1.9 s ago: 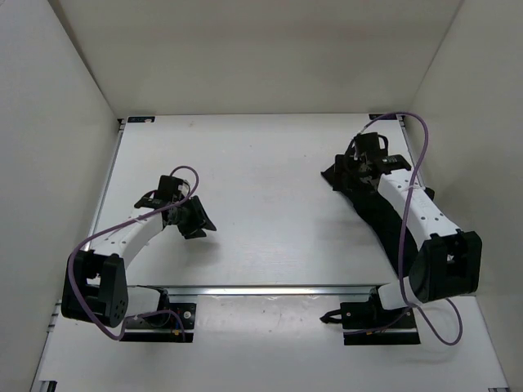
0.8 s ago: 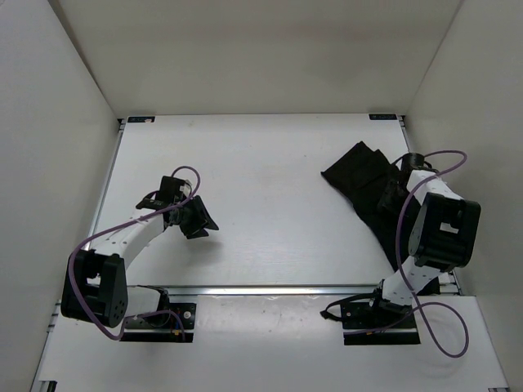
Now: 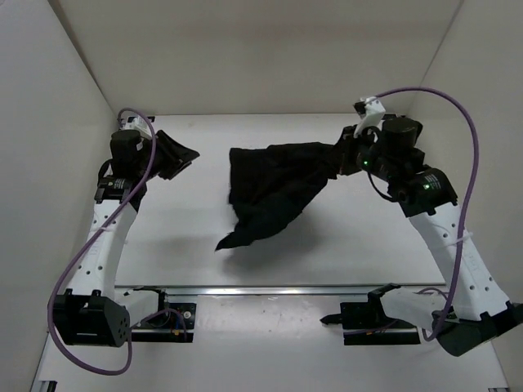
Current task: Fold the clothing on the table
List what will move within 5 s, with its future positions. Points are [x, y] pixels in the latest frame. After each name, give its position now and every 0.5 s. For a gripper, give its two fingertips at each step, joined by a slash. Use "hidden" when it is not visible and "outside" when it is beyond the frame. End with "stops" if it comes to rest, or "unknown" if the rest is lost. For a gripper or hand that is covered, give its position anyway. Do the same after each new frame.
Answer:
black pleated skirt: [273, 185] [295, 238] [296, 238] [295, 237] [292, 229] [291, 225] [284, 208] [282, 202] [283, 205] [272, 197] [273, 198]
robot's left gripper: [190, 162]/[198, 153] [219, 188]/[230, 182] [244, 256]/[258, 252] [250, 251]/[250, 251] [232, 222]/[232, 222] [231, 226]/[245, 219] [246, 223]/[246, 223] [247, 231]/[247, 231] [247, 232]/[247, 232] [237, 230]/[240, 228] [234, 213]/[238, 210]
robot's right gripper: [324, 154]/[324, 154] [316, 185]/[330, 186] [317, 231]/[330, 230] [329, 253]/[329, 253] [323, 176]/[324, 176] [323, 247]/[343, 249] [322, 214]/[323, 214] [313, 187]/[326, 187] [309, 224]/[321, 224] [306, 213]/[306, 213] [302, 202]/[304, 203]

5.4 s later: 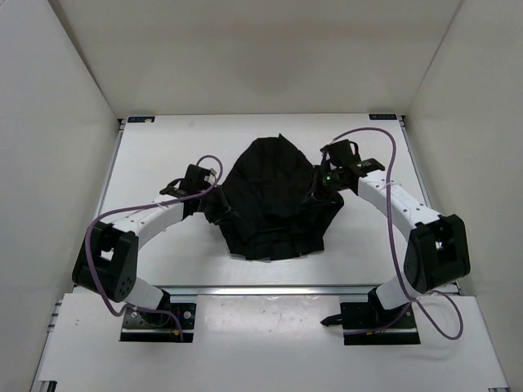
black pleated skirt: [277, 202] [283, 204] [295, 207] [300, 210] [301, 210] [292, 205] [281, 191] [273, 164] [276, 156] [280, 195] [280, 197]
robot's left gripper: [236, 221]/[242, 217] [241, 231]/[251, 226] [233, 223]/[243, 217] [247, 241]/[260, 236] [259, 236]/[269, 232] [257, 198]/[257, 198] [210, 132]/[210, 132] [211, 97]/[211, 97] [220, 205]/[224, 201] [217, 247]/[227, 241] [229, 244]/[240, 238]
robot's right gripper: [304, 203]/[305, 203] [306, 188]/[306, 188] [327, 160]/[328, 160] [329, 198]/[330, 198] [328, 203]/[328, 203] [331, 186]/[332, 187] [349, 146]/[350, 146] [313, 100]/[313, 100] [329, 190]/[331, 193] [329, 232]/[340, 239] [333, 248]/[343, 253]

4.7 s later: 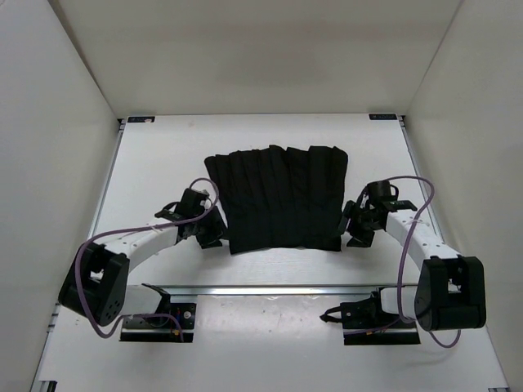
black pleated skirt: [280, 197] [280, 197] [275, 183] [272, 198] [271, 204] [269, 200] [269, 196] [278, 193] [276, 194] [268, 196] [271, 191]
robot's left gripper: [222, 244]/[234, 238] [234, 240]/[239, 238] [225, 210]/[225, 210] [218, 248]/[218, 248] [210, 194]/[216, 186] [208, 219]/[216, 211] [218, 224]/[219, 223] [244, 216]/[244, 216] [242, 214]/[242, 214] [241, 216]/[241, 216] [231, 222]/[239, 215]
robot's right gripper: [334, 236]/[346, 243] [332, 248]/[337, 250] [331, 215]/[331, 216] [331, 255]/[332, 256] [320, 175]/[329, 181] [331, 193]/[346, 205] [329, 199]/[329, 199] [354, 186]/[354, 186] [263, 194]/[263, 194] [244, 211]/[244, 211] [242, 205]/[259, 200]

